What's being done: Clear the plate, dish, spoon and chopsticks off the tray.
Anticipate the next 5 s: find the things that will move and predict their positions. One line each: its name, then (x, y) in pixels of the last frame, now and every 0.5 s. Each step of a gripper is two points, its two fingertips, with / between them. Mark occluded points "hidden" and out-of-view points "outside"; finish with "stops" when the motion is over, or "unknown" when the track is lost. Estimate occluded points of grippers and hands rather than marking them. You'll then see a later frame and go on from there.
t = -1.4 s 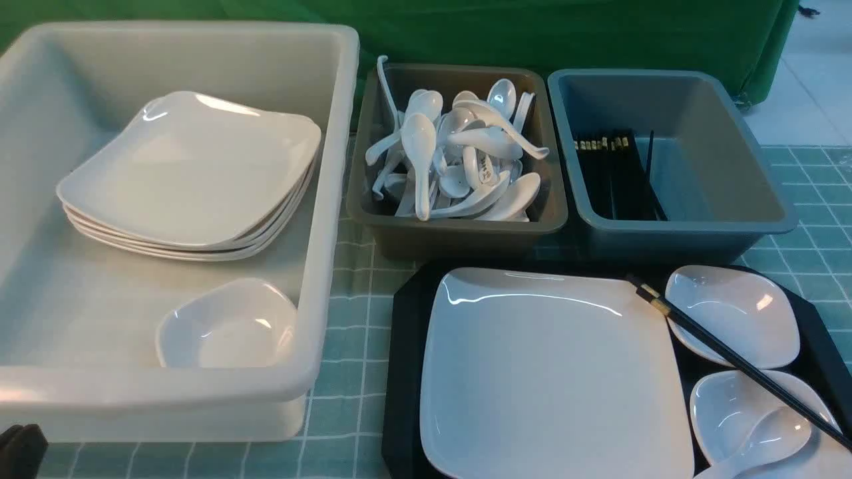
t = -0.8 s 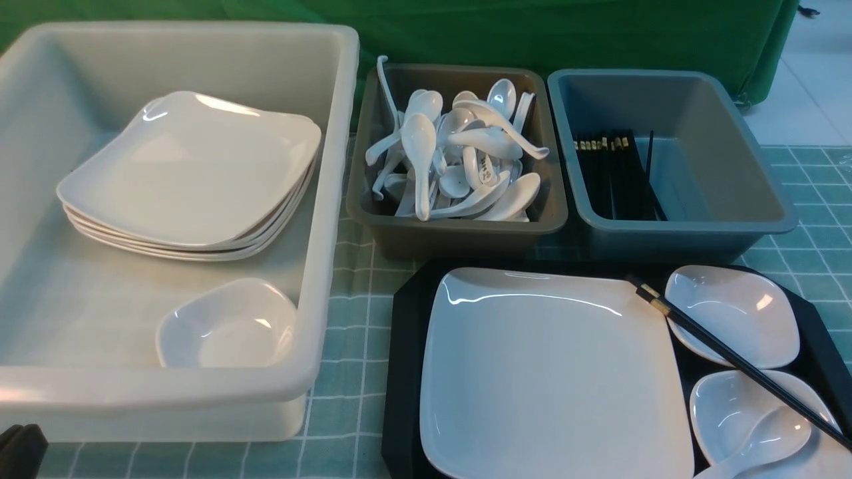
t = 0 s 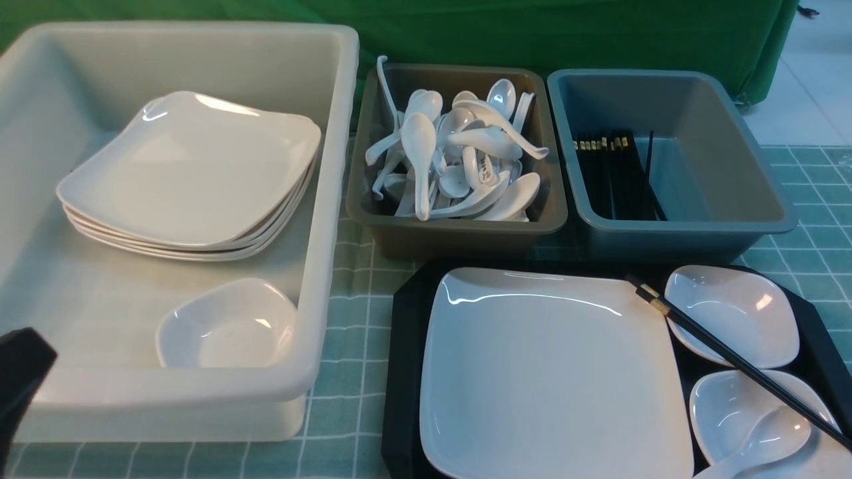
black chopsticks with gold bands: (743, 363) (743, 363) (743, 363) (743, 363) (743, 363) (743, 362) (743, 373) (745, 369) (703, 214) (677, 191) (662, 177)
robot's left gripper: (21, 350)/(23, 350) (251, 328)/(253, 329) (243, 313)/(244, 314) (161, 298)/(163, 300) (102, 328)/(104, 330) (100, 325)/(102, 328) (100, 325)/(102, 327) (103, 330)/(105, 332) (70, 275)/(73, 278) stops
robot's right gripper: outside outside outside (748, 328)/(773, 311) (694, 343)/(720, 330) (690, 342)/(715, 329) (699, 341)/(712, 333) (710, 355)/(718, 347) (683, 123)/(697, 120) (664, 60)/(680, 61) (713, 71)/(742, 69)

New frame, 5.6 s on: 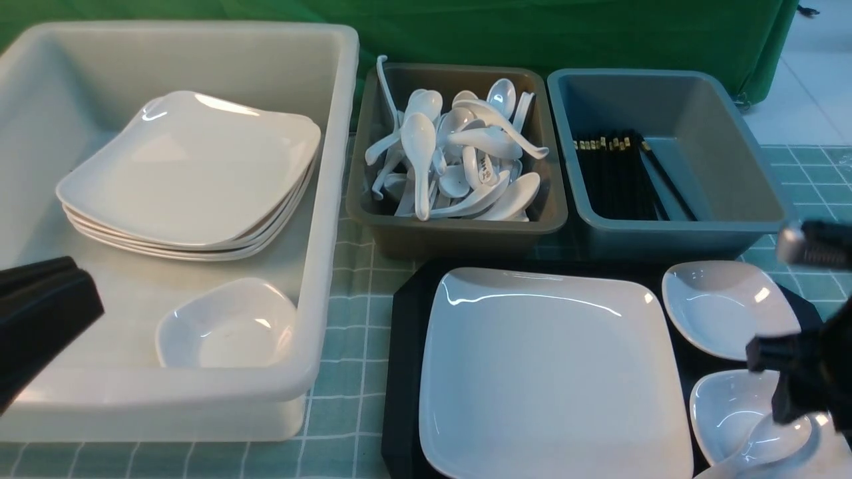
white soup spoon: (759, 447) (756, 450) (686, 347) (615, 244) (545, 141) (490, 162) (479, 166) stops
small white dish: (771, 430) (771, 430) (771, 430) (771, 430) (771, 430) (771, 430) (771, 430) (771, 430) (778, 427) (790, 424) (654, 275)
robot's left gripper: (76, 287)/(78, 289) (77, 289)/(80, 292) (79, 292)/(81, 294) (73, 283)/(76, 285) (46, 246)/(49, 249) (43, 247)/(46, 249) (62, 275)/(65, 277) (67, 280)/(69, 283) (78, 297)/(80, 300) (80, 302)/(82, 304) (52, 296)/(55, 298)
robot's right gripper: (781, 402)/(838, 409) (727, 430)/(784, 448) (734, 439)/(759, 445) (748, 398)/(762, 399) (517, 79)/(528, 79) (498, 76)/(535, 71) (752, 197)/(758, 194) outside/(797, 463) outside/(754, 465) outside/(759, 472) (647, 260)/(653, 254)

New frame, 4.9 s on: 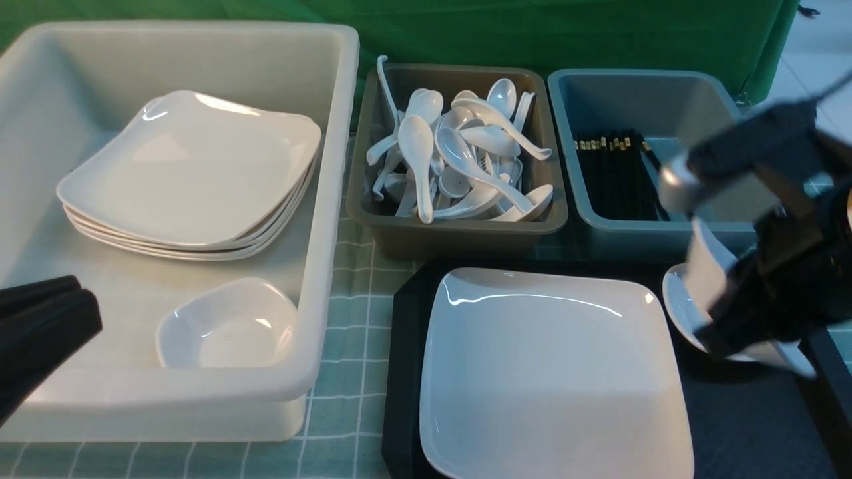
small white dish: (748, 299) (277, 180) (206, 270) (224, 309) (221, 318) stops
small white dish: (732, 311) (732, 311) (732, 311) (732, 311) hidden (732, 311) (732, 308) (731, 305) (735, 301) (680, 230) (407, 236)
robot's left gripper: (75, 304)/(78, 307) outside outside outside outside outside outside outside outside outside outside
robot's right gripper: (724, 322)/(730, 317) (271, 216)/(276, 206) (175, 316)/(179, 308) (193, 334)/(204, 315) (214, 296)/(246, 244) (546, 191)/(552, 183) (713, 376)/(746, 344) (692, 359)/(717, 328) (691, 343)/(701, 328) (697, 259)/(703, 254) (216, 191)/(222, 184)

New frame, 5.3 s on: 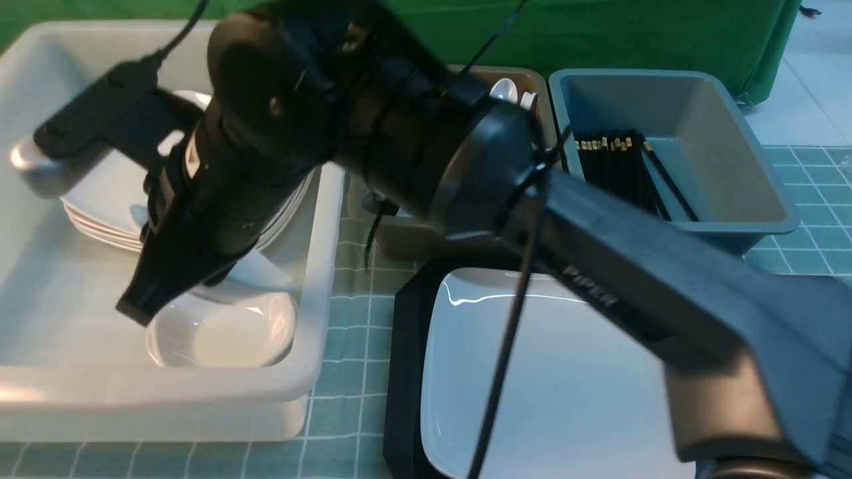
small white dish: (213, 253) (222, 290) (220, 307) stops
large white square plate: (555, 377) (555, 377) (555, 377) (555, 377) (555, 377) (555, 377) (555, 377) (555, 377) (554, 374) (551, 374) (572, 392)
robot's left gripper: outside outside outside outside outside (211, 365)/(213, 367) outside (448, 433)/outside (459, 434)/(443, 475) (460, 443)/(452, 466) outside
robot's right gripper: (171, 270)/(176, 263) (187, 317)/(192, 310) (174, 338)/(205, 299) (171, 335)/(215, 280) (303, 117)/(307, 112) (687, 272)/(690, 269) outside outside outside outside outside

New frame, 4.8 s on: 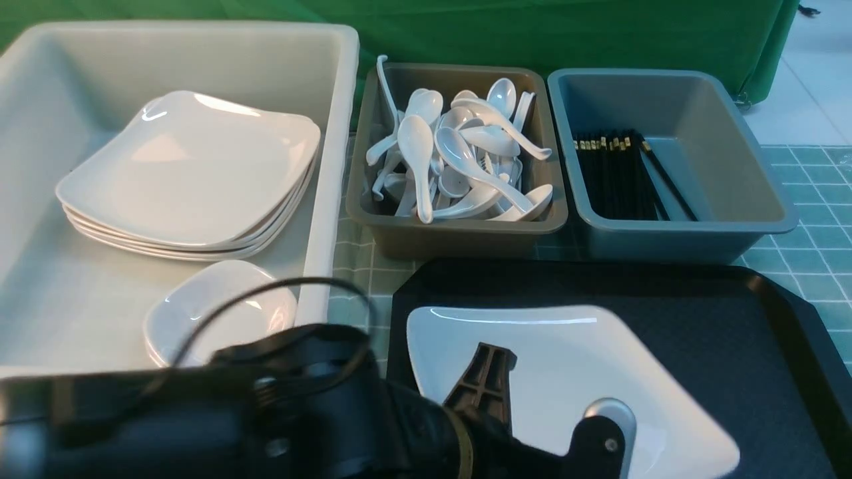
large white square plate: (559, 399) (590, 380) (586, 173) (153, 20) (192, 160) stops
robot's left gripper: outside (520, 452)/(519, 458) (475, 239)/(476, 245) (157, 102)/(160, 107) (195, 184)/(196, 188) (203, 198)/(207, 206) (205, 187)/(231, 226) (223, 44)/(241, 54) (66, 209)/(68, 210) (106, 268)/(108, 269) (105, 268)/(107, 269)

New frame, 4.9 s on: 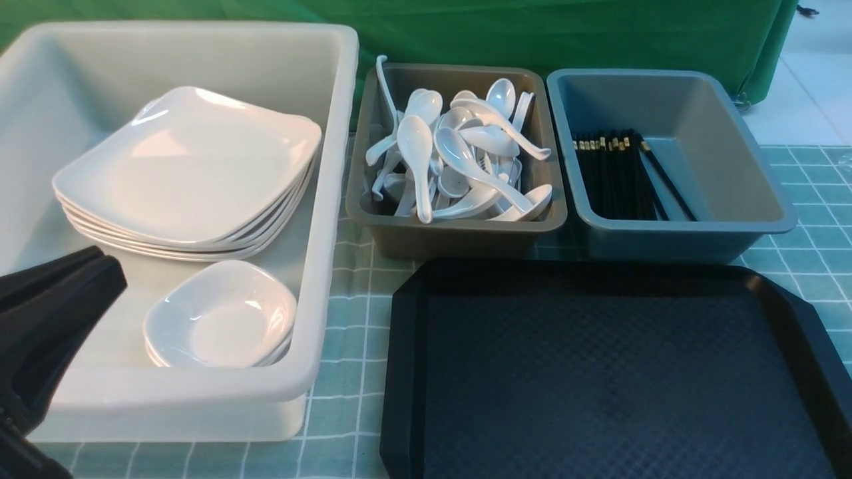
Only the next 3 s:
robot's left gripper: (105, 268)/(107, 269) (105, 268)/(107, 270) (105, 268)/(107, 270) (5, 278)/(8, 279) (6, 437)/(8, 437) stops

